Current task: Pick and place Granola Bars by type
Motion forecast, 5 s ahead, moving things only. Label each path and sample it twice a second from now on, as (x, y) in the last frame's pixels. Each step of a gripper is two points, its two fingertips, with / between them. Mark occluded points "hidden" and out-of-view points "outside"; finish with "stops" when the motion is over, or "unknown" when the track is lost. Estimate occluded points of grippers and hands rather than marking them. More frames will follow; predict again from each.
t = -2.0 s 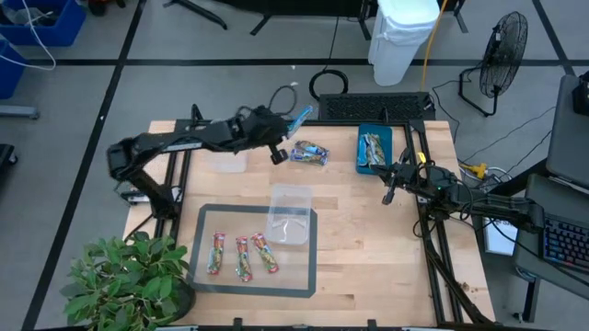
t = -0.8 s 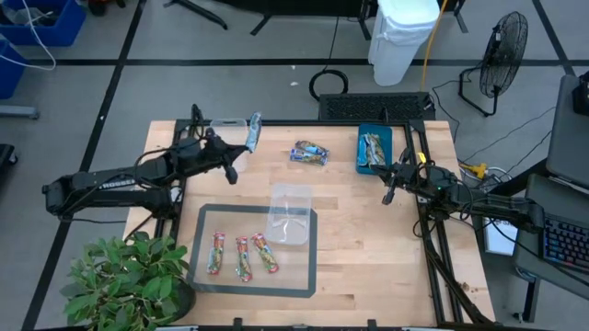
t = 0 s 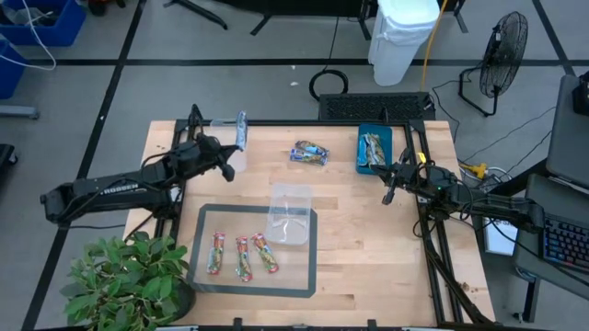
blue granola bar: (241, 131) (233, 126) (238, 144) (231, 147) (221, 143) (221, 146) (221, 147) (223, 149) (225, 152) (228, 155) (228, 156)
robot's left gripper: (237, 145)/(237, 145) (231, 138)/(231, 138) (234, 160)/(234, 160) (228, 155)/(228, 155) (223, 153)/(223, 153) (223, 158)/(223, 158) (224, 160)/(224, 160) (222, 159)/(224, 160) (224, 155)/(227, 157) (224, 147)/(227, 150) (224, 147)/(227, 150)

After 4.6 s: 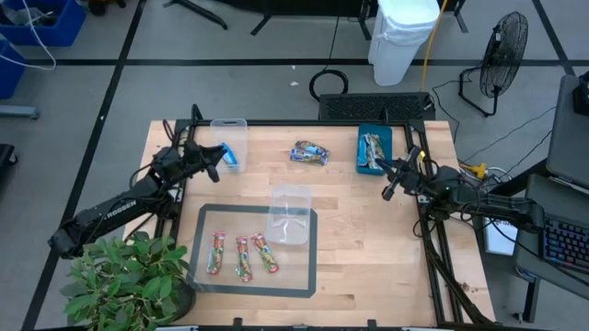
robot's right gripper: (377, 159)/(378, 158) (378, 162)/(378, 162) (394, 150)/(394, 149) (342, 134)/(342, 134) (329, 148)/(330, 145) (321, 156)/(324, 148) (323, 151)/(325, 149) (323, 149)/(323, 149) (323, 150)/(323, 149) (326, 158)/(328, 153) (330, 163)/(334, 155)

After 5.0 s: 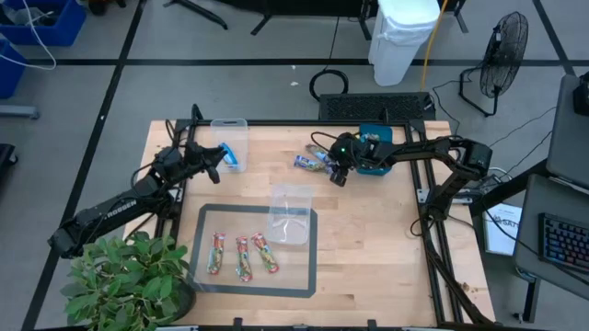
blue granola bar: (319, 154) (319, 154) (319, 154) (320, 153) (308, 161) (297, 169) (292, 173) (289, 175) (291, 171) (293, 172) (297, 171)
robot's left gripper: (225, 149)/(227, 152) (225, 149)/(227, 152) (225, 149)/(227, 152) (225, 149)/(227, 152) (227, 150)/(229, 153) (238, 155)/(241, 162) (251, 161)/(254, 173) (271, 169)/(273, 184) (273, 177)/(273, 192) (275, 173)/(277, 188) (284, 171)/(287, 186)
robot's right gripper: (330, 163)/(334, 155) (331, 165)/(334, 157) (328, 163)/(331, 155) (332, 157)/(332, 156) (325, 152)/(325, 152) (311, 169)/(311, 169) (306, 164)/(306, 164) (306, 162)/(306, 162) (307, 157)/(307, 157) (306, 155)/(306, 155) (304, 153)/(304, 153)

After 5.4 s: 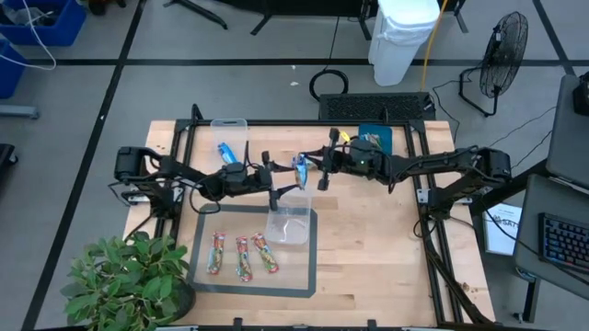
blue granola bar: (300, 171) (303, 182) (304, 186) (303, 186) (302, 187) (301, 186) (300, 186) (301, 184) (281, 162) (252, 151) (243, 144)
robot's left gripper: (296, 169)/(299, 185) (294, 163)/(298, 178) (299, 173)/(299, 188) (307, 174)/(308, 186) (303, 172)/(305, 184) (302, 172)/(303, 182) (302, 177)/(302, 178) (302, 177)/(303, 178) (283, 155)/(284, 156) (253, 144)/(253, 145) (242, 137)/(243, 138)
robot's right gripper: (303, 151)/(303, 151) (303, 166)/(303, 166) (302, 175)/(302, 175) (302, 174)/(302, 174) (303, 171)/(303, 171) (303, 171)/(303, 171) (303, 171)/(303, 171) (305, 169)/(305, 163) (316, 157)/(322, 142) (330, 159)/(336, 146) (353, 169)/(357, 156)

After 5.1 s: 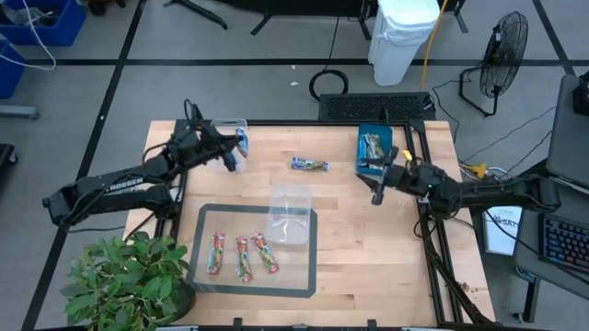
blue granola bar: (241, 143) (234, 140) (225, 137) (224, 138) (224, 138) (225, 139) (227, 141) stops
robot's left gripper: (241, 136)/(242, 136) (234, 133)/(234, 133) (223, 130)/(225, 131) (222, 130)/(226, 131) (222, 130)/(226, 131) (219, 128)/(229, 132) (229, 133)/(239, 140) (239, 132)/(247, 144) stops
robot's right gripper: (357, 170)/(361, 157) (366, 171)/(371, 158) (365, 172)/(370, 159) (365, 172)/(369, 160) (364, 173)/(369, 160) (364, 173)/(369, 160) (363, 171)/(368, 159) (343, 166)/(348, 155) (326, 167)/(329, 156) (321, 168)/(324, 158) (319, 169)/(322, 159)

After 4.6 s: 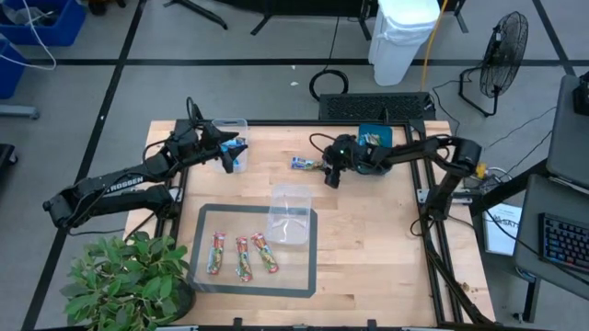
blue granola bar: (310, 165) (310, 165) (308, 166) (303, 163) (298, 154) (293, 145) (293, 146) stops
robot's left gripper: (239, 134)/(247, 145) (239, 134)/(247, 146) (239, 135)/(247, 146) (239, 136)/(247, 147) (246, 137)/(253, 148) (267, 140)/(272, 154) (271, 145)/(275, 158) (272, 144)/(277, 157) (272, 144)/(277, 156) (284, 148)/(289, 160) (287, 150)/(291, 163)
robot's right gripper: (319, 167)/(323, 156) (320, 169)/(322, 159) (321, 165)/(322, 165) (314, 160)/(314, 160) (306, 146)/(306, 146) (309, 138)/(309, 138) stops

